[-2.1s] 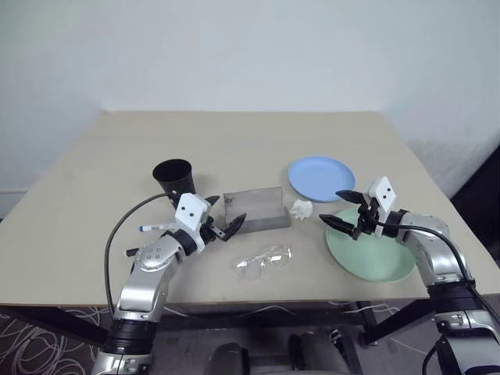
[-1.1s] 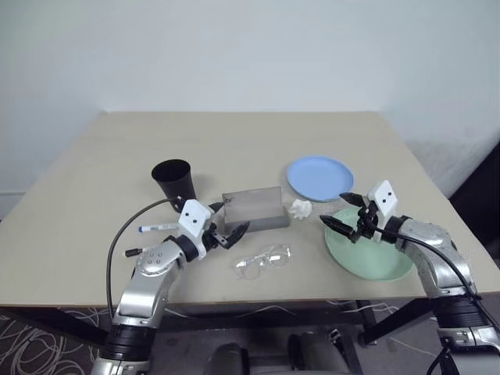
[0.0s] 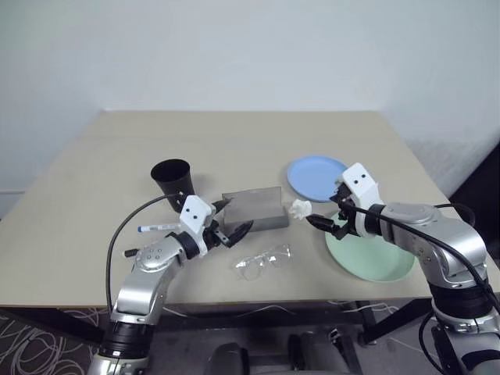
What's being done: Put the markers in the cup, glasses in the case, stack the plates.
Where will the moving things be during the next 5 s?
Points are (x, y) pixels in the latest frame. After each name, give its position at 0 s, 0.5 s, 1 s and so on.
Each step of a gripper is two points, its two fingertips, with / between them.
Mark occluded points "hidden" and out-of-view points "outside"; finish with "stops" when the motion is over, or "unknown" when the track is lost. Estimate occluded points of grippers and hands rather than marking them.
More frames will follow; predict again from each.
green plate: (370, 245) (370, 245) (370, 245) (370, 245) (371, 245) (373, 241) (375, 223) (368, 181) (331, 163) (325, 171) (322, 175)
left gripper: (232, 198)/(254, 220) (242, 199)/(266, 221) (260, 208)/(282, 233) (262, 210)/(283, 236) (261, 210)/(282, 236) (261, 209)/(281, 236) (260, 209)/(281, 235) (260, 208)/(281, 233) (256, 207)/(278, 231) (246, 204)/(267, 228) (240, 203)/(260, 228)
right gripper: (330, 198)/(305, 217) (323, 205)/(309, 230) (327, 213)/(317, 240) (332, 227)/(325, 252) (336, 240)/(331, 258) (339, 244)/(335, 253) (344, 230)/(341, 237) (344, 198)/(341, 203) (320, 180)/(317, 187) (313, 177)/(307, 191) (307, 190)/(301, 204)

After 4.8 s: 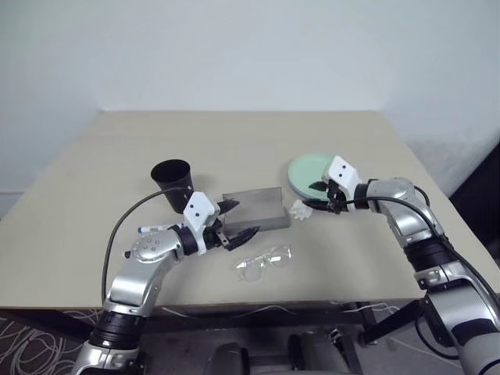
crumpled white tissue: (301, 209) (302, 211) (302, 212) (313, 166) (317, 181) stops
left gripper: (240, 202)/(260, 227) (239, 205)/(259, 230) (239, 209)/(259, 234) (241, 212)/(261, 237) (247, 209)/(266, 235) (245, 211)/(260, 240) (255, 230)/(260, 258) (266, 246)/(262, 273) (266, 252)/(263, 270) (266, 257)/(264, 267) (268, 260)/(266, 264)
right gripper: (309, 186)/(302, 202) (306, 196)/(300, 207) (303, 205)/(299, 212) (310, 162)/(306, 166) (320, 164)/(316, 174) (328, 167)/(311, 185) (325, 185)/(311, 207) (321, 203)/(309, 228) (318, 206)/(306, 232) (316, 209)/(304, 235) (314, 211)/(303, 237)

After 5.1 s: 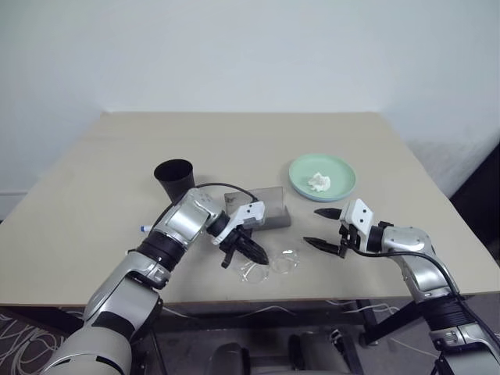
clear eyeglasses: (269, 265) (271, 241) (259, 203) (258, 216) (257, 222) (258, 223) (259, 223) (259, 223) (260, 225) (260, 225) hidden
gray glasses case: (255, 210) (255, 210) (255, 210) (258, 212) (259, 217) (259, 219) (259, 219) (259, 219) (261, 222) (261, 225) (259, 229)
left gripper: (269, 260)/(267, 264) (270, 237)/(270, 241) (259, 200)/(257, 204) (255, 214)/(254, 218) (253, 222)/(252, 225) (260, 206)/(260, 215) (259, 193)/(258, 203) (249, 194)/(247, 200) (253, 197)/(252, 200) (255, 207)/(253, 210) (247, 220)/(245, 223)
right gripper: (314, 211)/(303, 237) (314, 211)/(304, 237) (312, 210)/(302, 237) (312, 216)/(301, 243) (310, 217)/(300, 244) (309, 217)/(298, 244) (307, 216)/(297, 242) (306, 214)/(296, 240) (305, 214)/(295, 241) (302, 213)/(292, 240) (300, 212)/(290, 240)

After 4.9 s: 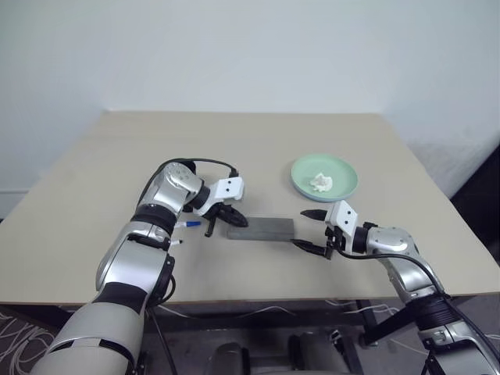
black-capped marker: (152, 248) (152, 248) (152, 248) (152, 248) (152, 248) (162, 243) (171, 239) (218, 180) (187, 130) (182, 148) (182, 167)
left gripper: (248, 223)/(247, 227) (240, 205)/(239, 209) (202, 218)/(201, 238) (174, 226)/(171, 253) (158, 237)/(154, 262) (165, 237)/(162, 253) (173, 236)/(171, 243) (220, 179)/(220, 184) (187, 129)/(192, 131) (180, 145)/(187, 147) (177, 143)/(192, 148)

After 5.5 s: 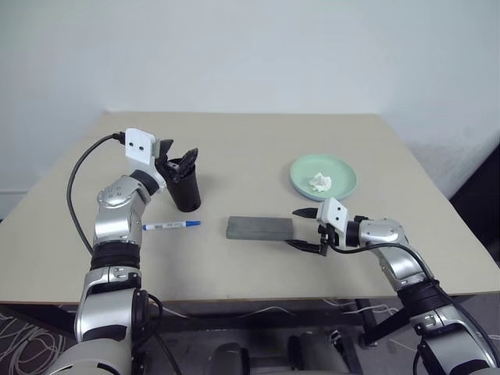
blue-capped marker: (169, 226) (169, 226) (169, 226) (169, 226) (169, 233) (172, 240) (190, 216) (203, 147) (175, 140) (175, 151) (181, 178)
left gripper: (173, 140)/(198, 148) (202, 160)/(213, 184) (166, 201)/(174, 222) (163, 220)/(169, 240) (168, 231)/(171, 247) (173, 236)/(175, 242) (190, 213)/(191, 219) (202, 146)/(207, 150) (173, 139)/(181, 141) (169, 144)/(179, 147) (165, 141)/(186, 150)
right gripper: (291, 213)/(284, 241) (289, 209)/(282, 237) (289, 209)/(282, 238) (289, 209)/(281, 238) (290, 210)/(283, 238) (290, 211)/(283, 239) (290, 211)/(283, 240) (289, 206)/(281, 235) (288, 192)/(278, 218) (290, 186)/(278, 209) (289, 185)/(277, 209)

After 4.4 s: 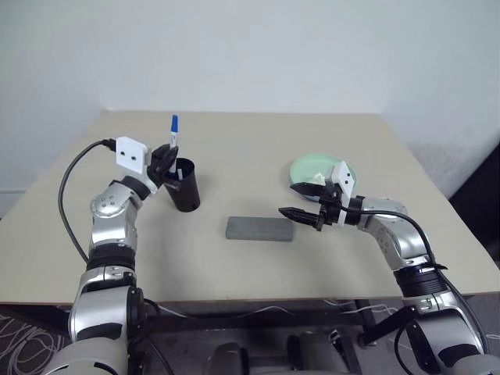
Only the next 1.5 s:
blue-capped marker: (173, 146) (180, 172) (183, 184) (184, 185)
left gripper: (170, 145)/(178, 147) (166, 142)/(185, 149) (162, 135)/(191, 146) (184, 160)/(211, 177)

